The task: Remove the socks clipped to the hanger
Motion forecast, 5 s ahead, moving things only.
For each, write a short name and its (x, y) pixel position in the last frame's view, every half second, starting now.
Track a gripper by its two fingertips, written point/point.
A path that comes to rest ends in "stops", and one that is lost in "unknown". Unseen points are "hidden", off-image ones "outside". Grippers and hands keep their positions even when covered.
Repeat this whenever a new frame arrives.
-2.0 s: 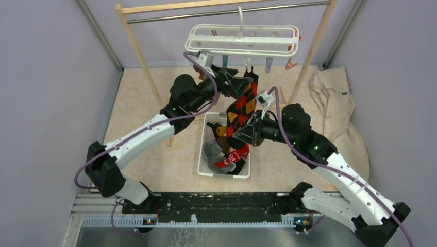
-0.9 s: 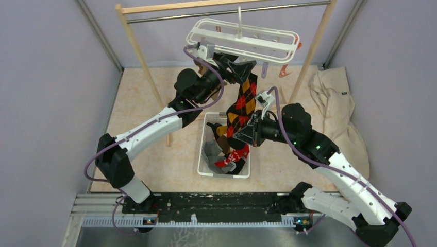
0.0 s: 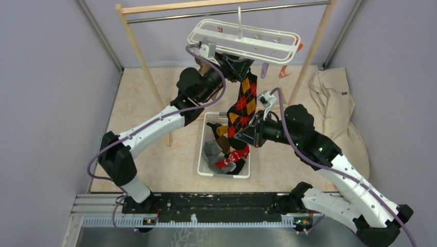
argyle sock: (241, 110) (242, 108) (244, 142) (235, 135) (231, 140) (231, 140) (232, 142) (230, 140) (228, 139) stops
brown sock: (206, 77) (204, 77) (203, 76) (204, 77) (209, 81) (205, 75) (211, 78) stops
robot's left gripper: (243, 53)/(253, 58) (245, 54)/(252, 57) (247, 54)/(250, 55) (243, 55)/(251, 58) (231, 65)/(247, 72) (210, 79)/(225, 87) (198, 97)/(212, 105) (196, 113)/(209, 119) (193, 116)/(207, 122) (189, 118)/(202, 123) (189, 120)/(203, 126)
robot's right gripper: (235, 134)/(235, 134) (236, 135)/(236, 135) (235, 136)/(236, 136) (234, 136)/(234, 136) (225, 136)/(226, 136) (219, 135)/(219, 134) (220, 134)/(220, 134) (214, 141)/(222, 137) (219, 122)/(224, 119) (223, 137)/(225, 136) (220, 135)/(228, 130)

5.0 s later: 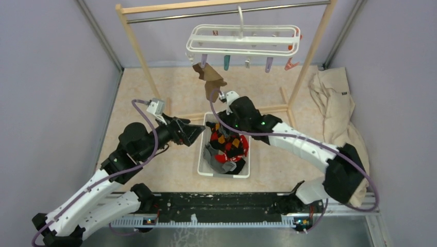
brown sock: (210, 81) (209, 81) (210, 80) (209, 81) (213, 81) (212, 81) (212, 81) (211, 81) (210, 80) (213, 83) (217, 90)
robot's left gripper: (190, 120)/(204, 126) (192, 125)/(206, 130) (195, 137)/(208, 142) (192, 135)/(205, 141) (188, 140)/(202, 146) (183, 147)/(196, 151) (182, 147)/(195, 151) (181, 147)/(193, 151) (181, 148)/(193, 151) (186, 146)/(198, 149) (188, 144)/(200, 148)
robot's right gripper: (220, 130)/(229, 125) (227, 153)/(234, 148) (225, 163)/(232, 157) (218, 153)/(229, 144) (226, 140)/(239, 131) (212, 125)/(225, 117) (205, 113)/(217, 108) (199, 93)/(209, 91) (204, 96)/(204, 96) (207, 102)/(207, 102) (210, 113)/(210, 113)

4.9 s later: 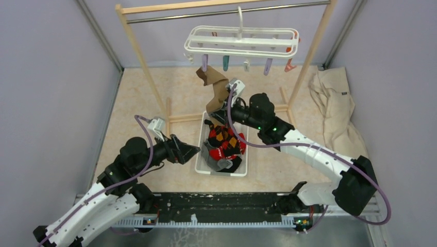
brown sock: (216, 90) (219, 92) (221, 93) (221, 95) (221, 95) (221, 96) (223, 97) (224, 101) (226, 106) (229, 107) (232, 107)
robot's left gripper: (188, 144)/(200, 148) (190, 138)/(202, 143) (196, 113)/(210, 123) (192, 89)/(207, 97) (190, 90)/(203, 97) (190, 92)/(203, 100) (189, 92)/(202, 99) (190, 102)/(203, 107) (189, 120)/(200, 124) (183, 131)/(195, 134) (181, 135)/(193, 137)
robot's right gripper: (210, 113)/(210, 113) (215, 111)/(215, 111) (215, 113)/(215, 113) (216, 114)/(216, 114) (218, 114)/(218, 114) (217, 115)/(217, 115) (220, 117)/(220, 117) (221, 119)/(221, 119) (223, 126)/(223, 126) (226, 126)/(226, 126) (230, 127)/(230, 127)

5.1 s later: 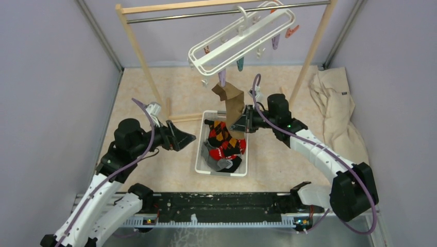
brown sock: (233, 107) (220, 105) (204, 102) (200, 89) (197, 68) (213, 77) (211, 76) (209, 78) (213, 78) (213, 76) (214, 73)
white clip hanger: (242, 38) (241, 38) (240, 37) (239, 44) (241, 45) (243, 42) (241, 39) (242, 35) (241, 33) (239, 28) (241, 24)
wooden rack: (227, 66) (227, 66) (227, 66) (227, 66) (227, 66) (227, 66) (228, 62) (229, 59) (229, 57) (229, 54) (229, 52)
robot's left gripper: (183, 133)/(195, 136) (191, 124)/(201, 128) (184, 116)/(197, 119) (168, 126)/(185, 122) (165, 134)/(181, 127) (162, 126)/(176, 119) (163, 117)/(176, 109) (165, 110)/(177, 102) (165, 107)/(177, 99) (165, 103)/(177, 95) (166, 100)/(178, 92)
robot's right gripper: (230, 127)/(230, 127) (225, 127)/(225, 127) (200, 126)/(201, 126) (205, 133)/(219, 125) (248, 125)/(263, 123) (271, 128)/(281, 132) (278, 129)/(284, 132) (286, 121)/(291, 126) (289, 95)/(292, 99) (289, 91)/(291, 95) (285, 89)/(288, 92)

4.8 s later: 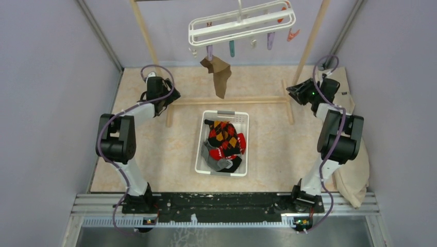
brown sock: (218, 74) (206, 70) (214, 64) (205, 60) (213, 67) (207, 64) (210, 65) stops
robot's left gripper: (166, 101)/(178, 93) (164, 97)/(177, 89) (165, 105)/(179, 98) (177, 103)/(191, 98) (194, 93)/(210, 93) (205, 83)/(222, 85) (203, 75)/(219, 76) (209, 82)/(209, 82) (200, 83)/(205, 84) (192, 95)/(210, 97) (199, 81)/(216, 84)
robot's right gripper: (287, 89)/(289, 93) (280, 93)/(285, 99) (270, 106)/(279, 109) (251, 121)/(260, 123) (251, 123)/(261, 124) (252, 123)/(262, 124) (252, 124)/(262, 125) (251, 124)/(261, 125) (246, 115)/(255, 117) stops

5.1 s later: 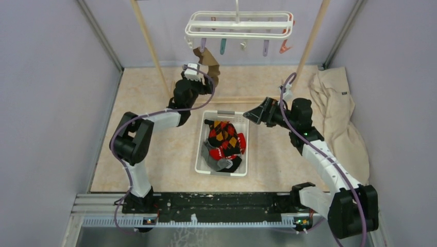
brown sock: (209, 67) (205, 63) (205, 73) (206, 81) (209, 85) (211, 84) (212, 84) (214, 86) (218, 87) (223, 86) (226, 87)
robot's left gripper: (199, 77)/(213, 79) (207, 74)/(207, 74) (204, 86)/(204, 86) (206, 100)/(206, 100) (212, 107)/(212, 107) (215, 105)/(215, 105) (217, 106)/(218, 106) (213, 108)/(217, 109) (209, 110)/(219, 113) (205, 110)/(216, 114) (203, 76)/(217, 80)
robot's right gripper: (244, 114)/(254, 116) (244, 114)/(253, 116) (238, 111)/(246, 112) (224, 104)/(229, 106) (218, 101)/(219, 105) (218, 100)/(217, 105) (216, 103)/(216, 103) (217, 104)/(217, 105) (223, 104)/(223, 104) (233, 101)/(233, 101) (236, 103)/(236, 103)

